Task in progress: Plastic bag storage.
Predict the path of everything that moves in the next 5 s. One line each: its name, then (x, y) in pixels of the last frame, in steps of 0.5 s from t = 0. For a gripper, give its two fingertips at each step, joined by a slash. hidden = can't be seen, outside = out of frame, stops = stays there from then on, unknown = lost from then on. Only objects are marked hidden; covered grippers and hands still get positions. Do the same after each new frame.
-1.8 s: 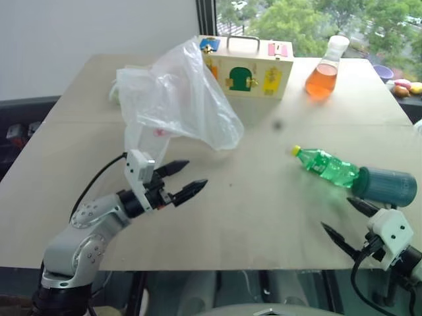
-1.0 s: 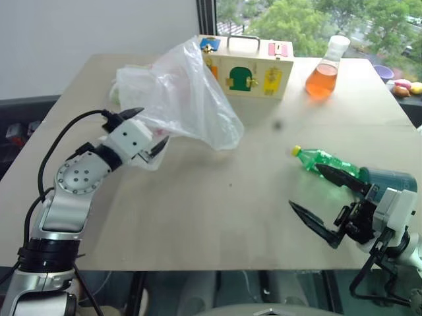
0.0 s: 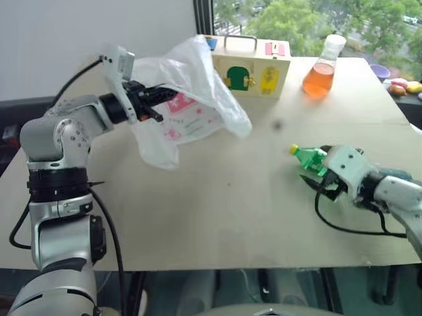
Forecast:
translucent white plastic bag: (187, 100) (197, 111) (206, 123) (212, 132) (213, 141) (205, 142) (208, 140) (213, 139) (215, 139) stops
green soda bottle: (326, 167) (316, 182) (305, 198) (268, 184) (231, 145) (192, 165) (180, 174) (184, 172) (185, 171) (184, 171) (180, 171)
dark teal mug: (385, 187) (385, 187) (385, 187) (384, 185) (382, 183) (380, 181) (381, 183) (380, 182) (373, 173) (301, 159) (233, 151)
left gripper: (177, 91)/(178, 94) (187, 83)/(188, 86) (197, 75)/(198, 79) (213, 96)/(213, 99) (223, 126)/(223, 129) (213, 114)/(214, 117) (210, 102)/(210, 105) (214, 102)/(215, 105) (214, 102)/(215, 105) (216, 98)/(217, 101) (218, 104)/(219, 107)
right gripper: (299, 174)/(320, 147) (298, 194)/(316, 165) (298, 213)/(311, 183) (267, 194)/(276, 172) (237, 141)/(242, 135) (227, 134)/(231, 130) (287, 168)/(303, 152) (337, 194)/(357, 175) (345, 189)/(359, 177) (288, 182)/(296, 173) (219, 168)/(223, 159)

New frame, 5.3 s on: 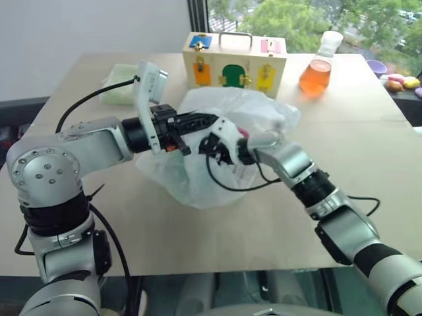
translucent white plastic bag: (214, 142) (217, 138) (221, 140) (223, 143) (224, 147) (228, 151) (228, 150) (222, 146) (218, 145) (224, 147) (226, 147)
green soda bottle: (177, 171) (179, 168) (197, 173) (196, 173) (195, 175) (196, 172) (194, 169) hidden (187, 167) (194, 172) (194, 173)
dark teal mug: hidden (203, 137) (196, 153) (198, 155) hidden hidden hidden hidden hidden hidden hidden
left gripper: (218, 116)/(218, 119) (211, 102)/(212, 105) (221, 101)/(222, 103) (228, 108)/(229, 112) (238, 128)/(241, 133) (247, 177)/(251, 198) (264, 189)/(274, 207) (270, 170)/(281, 187) (266, 169)/(268, 172) (210, 90)/(214, 92) (270, 142)/(272, 164)
right gripper: (198, 150)/(204, 140) (246, 174)/(245, 130) (266, 157)/(275, 122) (275, 115)/(300, 101) (307, 105)/(311, 101) (310, 120)/(314, 117) (303, 123)/(307, 119) (294, 123)/(298, 119) (292, 118)/(297, 115) (315, 77)/(318, 74) (303, 80)/(308, 76)

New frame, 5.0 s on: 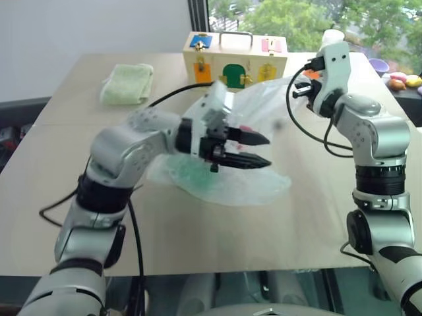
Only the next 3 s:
translucent white plastic bag: (226, 147) (230, 148) (229, 136) (231, 84) (260, 81) (259, 132) (252, 138)
green soda bottle: (194, 173) (197, 176) (201, 170) (212, 133) (231, 102) (233, 118) (235, 121)
left gripper: (270, 142)/(272, 164) (284, 175)/(277, 192) (256, 158)/(256, 160) (220, 1)/(222, 5) outside (194, 145)/(205, 152) (169, 156)/(194, 172)
right gripper: (303, 80)/(308, 76) (299, 89)/(304, 85) (299, 80)/(304, 76) (316, 30)/(320, 26) outside (324, 168)/(338, 157) (313, 189)/(342, 168)

